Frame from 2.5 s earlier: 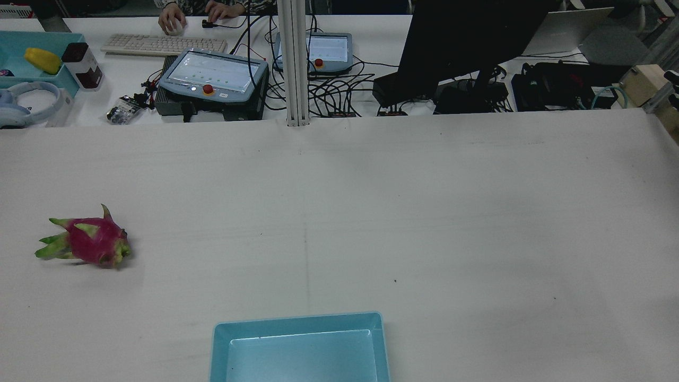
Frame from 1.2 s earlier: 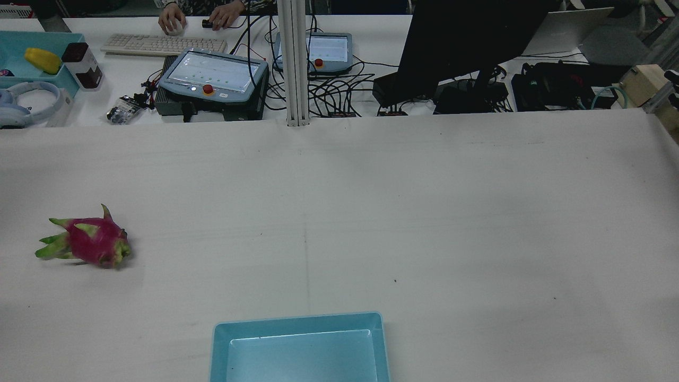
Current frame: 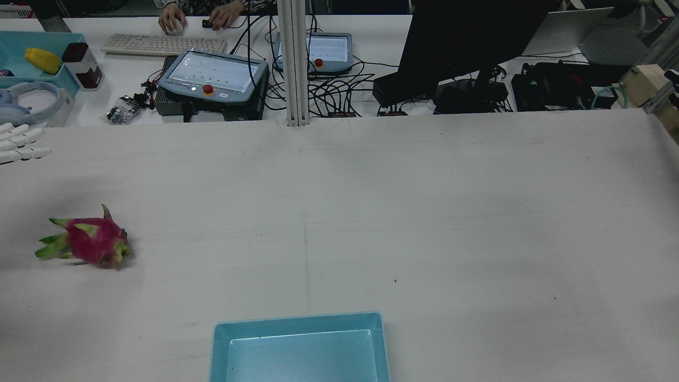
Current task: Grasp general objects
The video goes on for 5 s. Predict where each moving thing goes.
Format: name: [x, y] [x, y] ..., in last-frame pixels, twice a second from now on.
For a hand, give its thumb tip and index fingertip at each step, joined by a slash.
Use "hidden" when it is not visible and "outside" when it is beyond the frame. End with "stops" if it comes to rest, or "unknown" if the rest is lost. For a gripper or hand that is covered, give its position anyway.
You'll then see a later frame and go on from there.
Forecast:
white five-fingered robot hand: [0, 208]/[51, 151] [0, 215]/[66, 160] [39, 230]/[101, 181] [37, 223]/[98, 166] [35, 215]/[95, 150] [33, 208]/[92, 135] [41, 214]/[103, 149] [50, 221]/[114, 164] [52, 233]/[113, 177] [48, 247]/[109, 182] [50, 242]/[112, 182]

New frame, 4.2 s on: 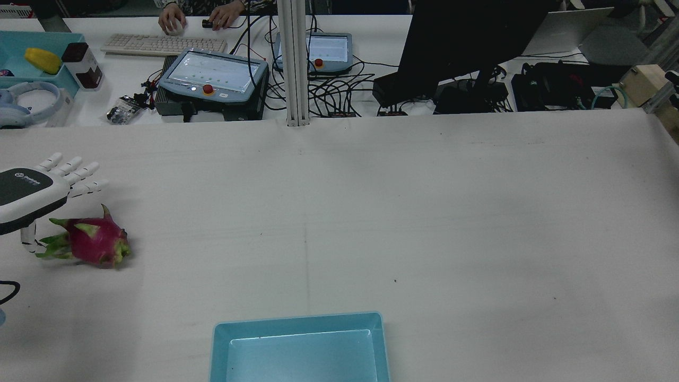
pink dragon fruit: [91, 241] [91, 241] [91, 241] [91, 241] [88, 242] [92, 245] [93, 245] [93, 250] stops
white five-fingered robot hand: [47, 249]/[108, 181] [49, 245]/[111, 182] [53, 245]/[115, 185] [60, 257]/[123, 195] [59, 265]/[125, 197] [67, 267]/[135, 206] [67, 267]/[127, 209] [64, 274]/[117, 218] [60, 284]/[112, 227] stops
human hand on the left: [185, 24]/[175, 30] [185, 22]/[174, 26] [185, 20]/[174, 23] outside [197, 15]/[193, 22] [197, 15]/[193, 23] [197, 15]/[193, 23] [197, 15]/[193, 23] [198, 14]/[194, 23] [203, 7]/[197, 14] outside

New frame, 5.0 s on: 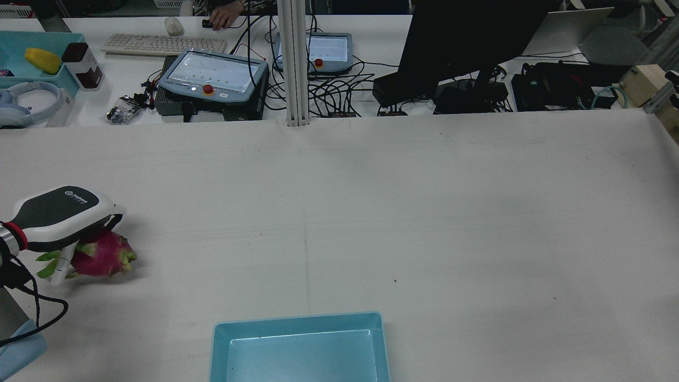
pink dragon fruit: [95, 254] [114, 250] [143, 238] [173, 249] [209, 286] [245, 317] [278, 337] [311, 357] stops
white five-fingered robot hand: [55, 283]/[114, 229] [70, 282]/[129, 227] [98, 271]/[160, 214] [123, 280]/[192, 225] [152, 310]/[230, 261] [186, 336]/[269, 299] [217, 359]/[305, 340] [247, 381]/[341, 380] [205, 355]/[320, 303] [184, 342]/[310, 265] outside

